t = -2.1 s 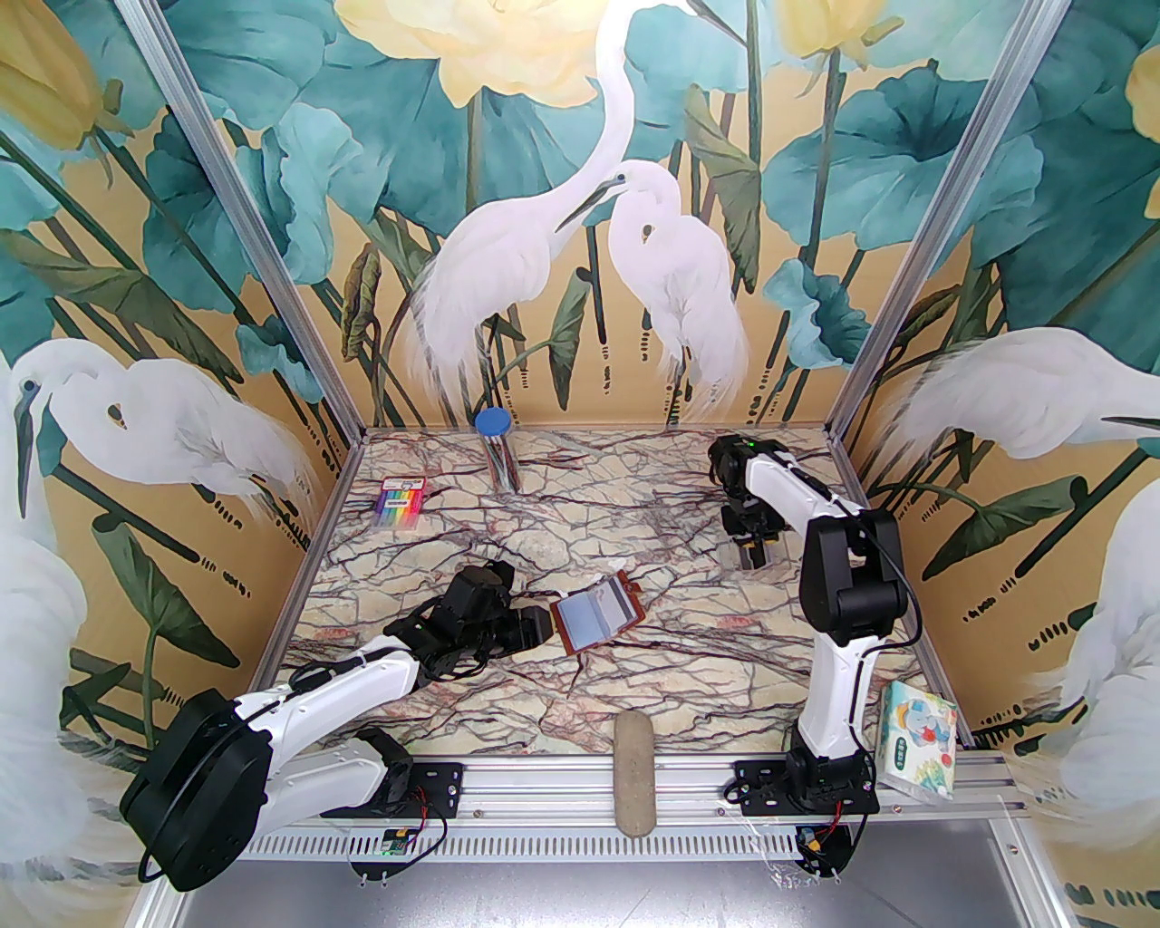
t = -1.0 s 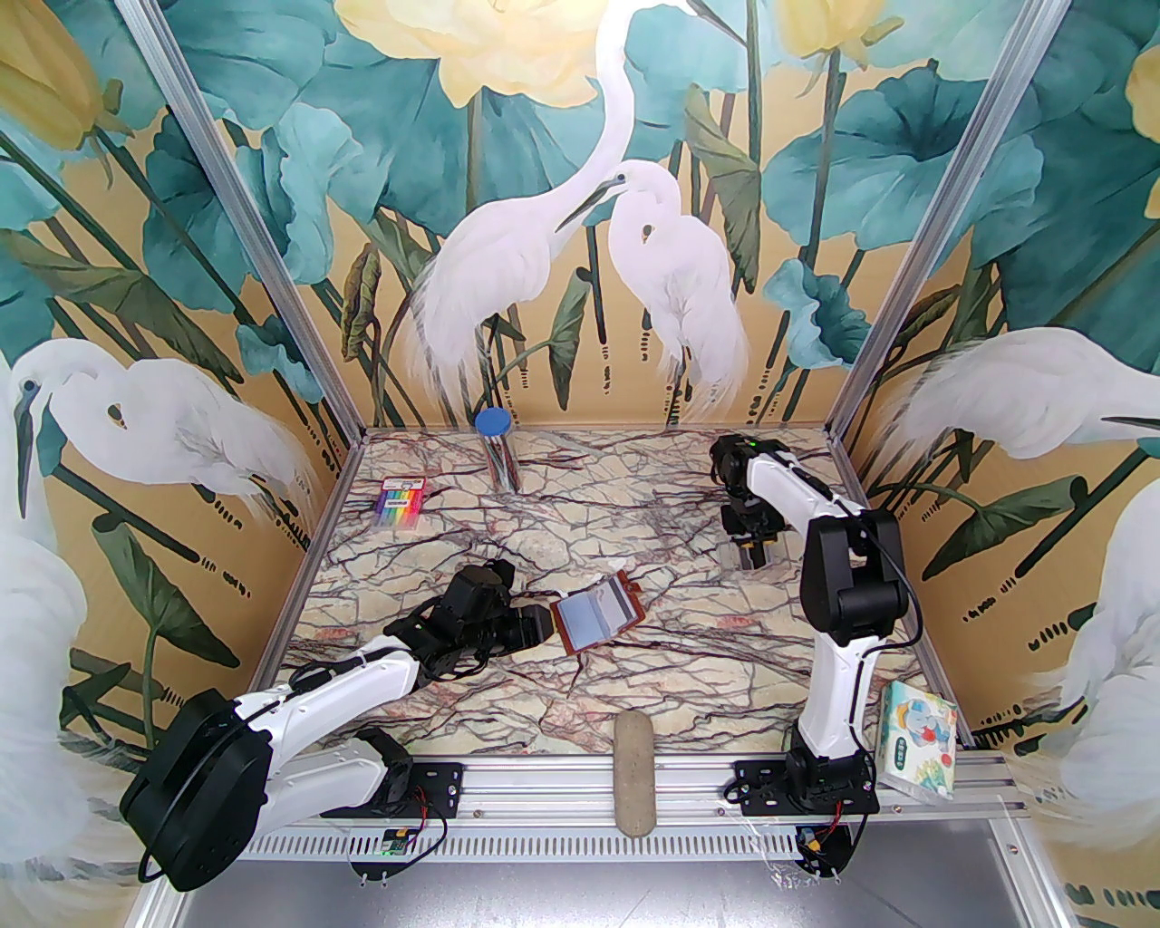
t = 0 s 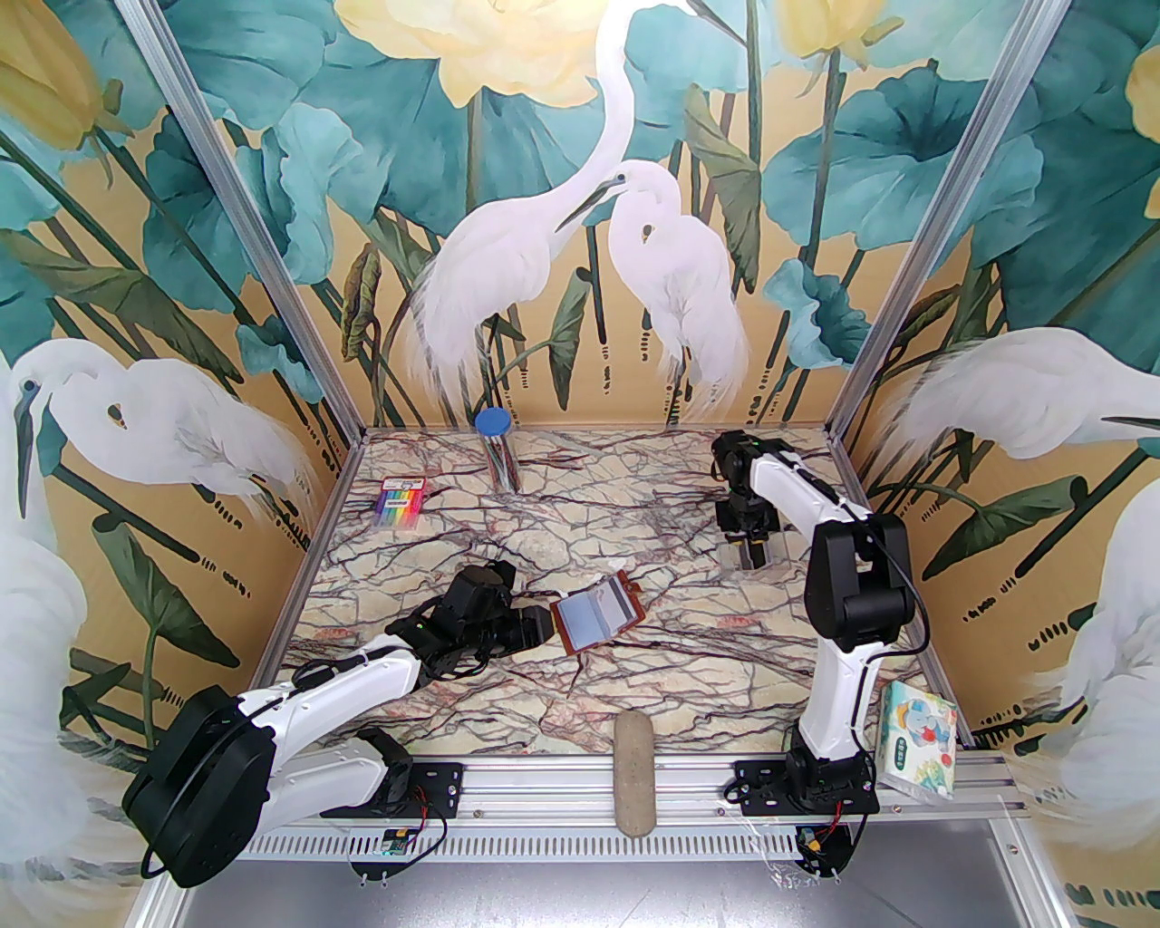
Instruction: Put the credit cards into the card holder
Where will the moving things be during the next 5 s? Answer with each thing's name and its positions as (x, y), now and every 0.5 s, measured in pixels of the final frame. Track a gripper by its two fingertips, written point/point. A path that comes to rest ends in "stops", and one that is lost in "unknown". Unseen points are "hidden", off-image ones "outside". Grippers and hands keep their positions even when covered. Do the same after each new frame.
black credit card: (756, 553) (756, 553) (758, 553) (761, 553) (764, 553) (767, 553) (774, 553) (788, 553) stops
clear plastic card box: (752, 555) (752, 555) (754, 555) (757, 555) (759, 555) (762, 555) (768, 555) (779, 555) stops
right gripper: (741, 546)/(759, 542) (753, 541)/(769, 537) (756, 543)/(770, 540) (756, 548)/(770, 544) (756, 552)/(770, 548) (758, 552)/(772, 549) (759, 549)/(775, 546) (759, 546)/(778, 542) stops

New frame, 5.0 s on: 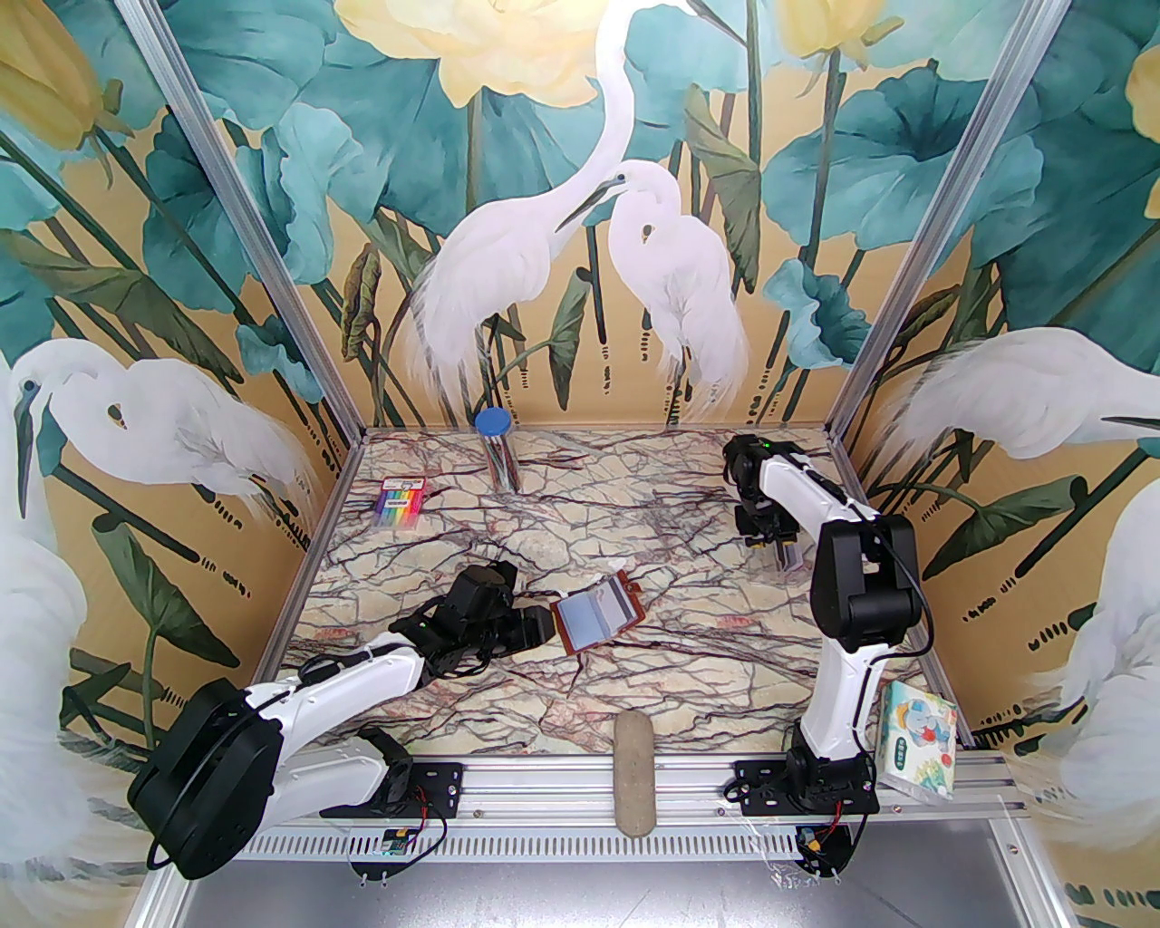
black credit card: (787, 553) (785, 553) (785, 553) (785, 553) (762, 551) (715, 551) (705, 551) (706, 551) (707, 551) (711, 551) (720, 551)
clear plastic card box: (779, 555) (779, 555) (781, 555) (781, 555) (758, 553) (717, 553) (709, 553) (709, 553) (709, 553) (712, 552) (718, 551)
left gripper: (551, 616)/(555, 633) (551, 616)/(555, 633) (551, 616)/(555, 633) (554, 610)/(558, 628) (555, 609)/(558, 627) (555, 613)/(558, 632) (581, 613)/(583, 631) (587, 612)/(590, 628) stops
right gripper: (754, 547)/(787, 542) (756, 549)/(790, 544) (769, 548)/(792, 544) (779, 547)/(795, 545) (756, 551)/(771, 549) (708, 551)/(724, 548) (701, 545)/(716, 543) (704, 547)/(719, 544) (705, 548)/(720, 544) stops

